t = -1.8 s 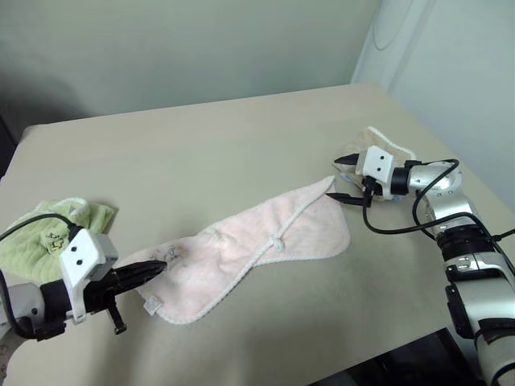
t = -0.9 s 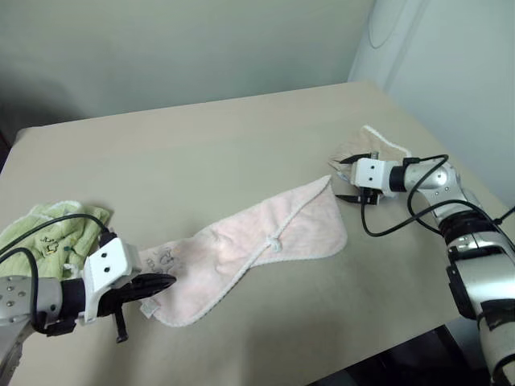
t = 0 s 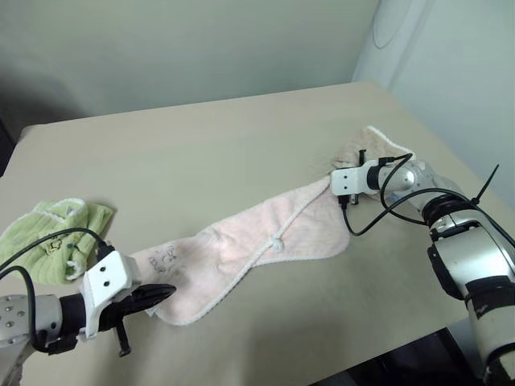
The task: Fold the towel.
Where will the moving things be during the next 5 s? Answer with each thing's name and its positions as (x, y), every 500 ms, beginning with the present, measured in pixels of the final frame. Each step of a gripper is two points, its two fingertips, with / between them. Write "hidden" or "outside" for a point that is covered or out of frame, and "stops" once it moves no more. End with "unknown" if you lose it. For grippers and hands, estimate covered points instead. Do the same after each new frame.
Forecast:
pink towel: (244, 246) (244, 246) (244, 246) (244, 244) (244, 243) (243, 243) (243, 242) (243, 241) (242, 240) (242, 242) (236, 234)
left gripper: (176, 287)/(176, 289) (173, 289)/(175, 308) (190, 280)/(189, 318) (203, 275)/(194, 320) (201, 282)/(190, 328) (199, 288)/(185, 337) (202, 295)/(186, 344) (206, 295)/(191, 341) (205, 293)/(199, 316) (201, 303)/(201, 311) (174, 218)/(177, 221)
right gripper: (332, 175)/(332, 180) (332, 175)/(333, 178) (330, 173)/(331, 176) (323, 168)/(324, 171) (319, 166)/(320, 169) (319, 166)/(319, 169) (318, 166)/(318, 169) (317, 167)/(318, 170) (316, 168)/(317, 171) (317, 169)/(318, 173) (329, 160)/(330, 163)

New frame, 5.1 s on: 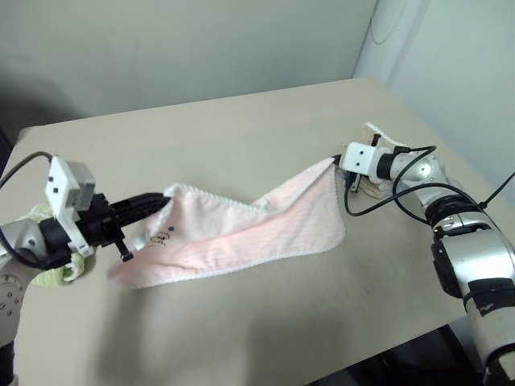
pink towel: (234, 232) (229, 185) (217, 165) (228, 198) (239, 232) (239, 235) (238, 231) stops
left gripper: (168, 196)/(171, 199) (132, 173)/(134, 176) (101, 179)/(103, 181) (115, 229)/(117, 232) (129, 280)/(131, 283) (130, 261)/(137, 266) (130, 247)/(145, 256) (122, 233)/(150, 248) (117, 249)/(147, 264) (125, 265)/(153, 285) (120, 271)/(146, 297)
right gripper: (332, 158)/(332, 161) (350, 133)/(350, 136) (357, 149)/(357, 151) (360, 174)/(360, 177) (363, 200)/(363, 203) (353, 187)/(352, 193) (344, 177)/(342, 189) (340, 165)/(333, 187) (349, 171)/(338, 192) (356, 183)/(345, 196) (344, 204)/(338, 209)

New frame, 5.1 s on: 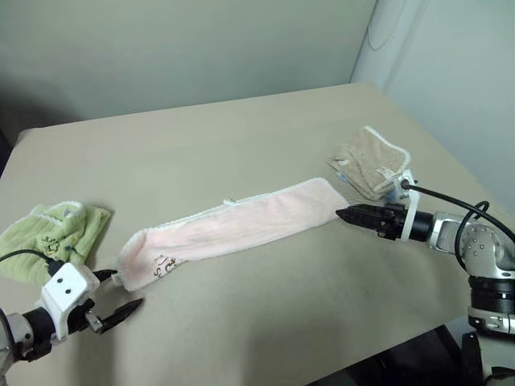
left gripper: (118, 271)/(144, 299) (95, 237)/(128, 257) (142, 227)/(171, 249) (157, 228)/(187, 251) (159, 227)/(190, 249) (167, 226)/(197, 248) (174, 226)/(203, 247) (177, 227)/(207, 247) (171, 229)/(201, 246) (147, 238)/(179, 247) (139, 257)/(162, 260)
right gripper: (341, 209)/(336, 212) (341, 203)/(347, 209) (329, 204)/(340, 218) (315, 183)/(331, 204) (327, 192)/(339, 203) (331, 181)/(336, 187) (308, 191)/(309, 194) (263, 217)/(261, 227) (263, 207)/(256, 232) (268, 211)/(266, 221) (267, 201)/(266, 204)

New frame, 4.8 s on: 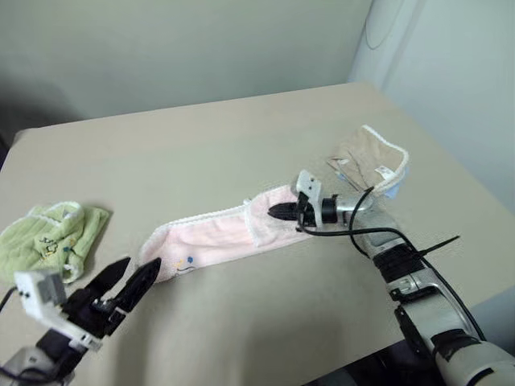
pink towel: (232, 232) (236, 231) (240, 228) (231, 222) (222, 215) (251, 213) (266, 218) (267, 218) (268, 218) stops
left gripper: (130, 257)/(161, 258) (153, 256)/(162, 262) (168, 242)/(165, 253) (156, 222)/(154, 229) (143, 201)/(144, 205) (241, 191)/(242, 193) (298, 209)/(298, 212) (230, 198)/(252, 204) (216, 202)/(234, 210) (222, 212)/(229, 221) (228, 223)/(224, 232)
right gripper: (268, 211)/(268, 213) (264, 188)/(264, 190) (262, 172)/(261, 175) (262, 171)/(261, 174) (261, 170)/(260, 173) (286, 155)/(285, 158) (304, 154)/(302, 156) (310, 167)/(309, 170) (309, 172)/(308, 175) (308, 175)/(307, 177) (306, 177)/(305, 179)

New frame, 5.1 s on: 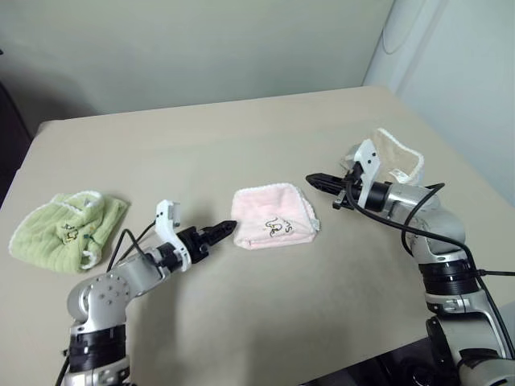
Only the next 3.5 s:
pink towel: (274, 217) (285, 216) (299, 218) (280, 198) (68, 153) (64, 202) (60, 210) (61, 209)
left gripper: (237, 222)/(232, 231) (267, 219)/(262, 226) (285, 223)/(283, 226) (264, 196)/(263, 199) (66, 157)/(68, 161) (71, 212)/(72, 218) outside (173, 204)/(205, 220)
right gripper: (307, 176)/(306, 179) (305, 175)/(304, 178) (303, 173)/(302, 176) (313, 154)/(312, 157) (316, 145)/(315, 147) (312, 147)/(310, 150) (309, 151)/(307, 153) (315, 171)/(314, 174)

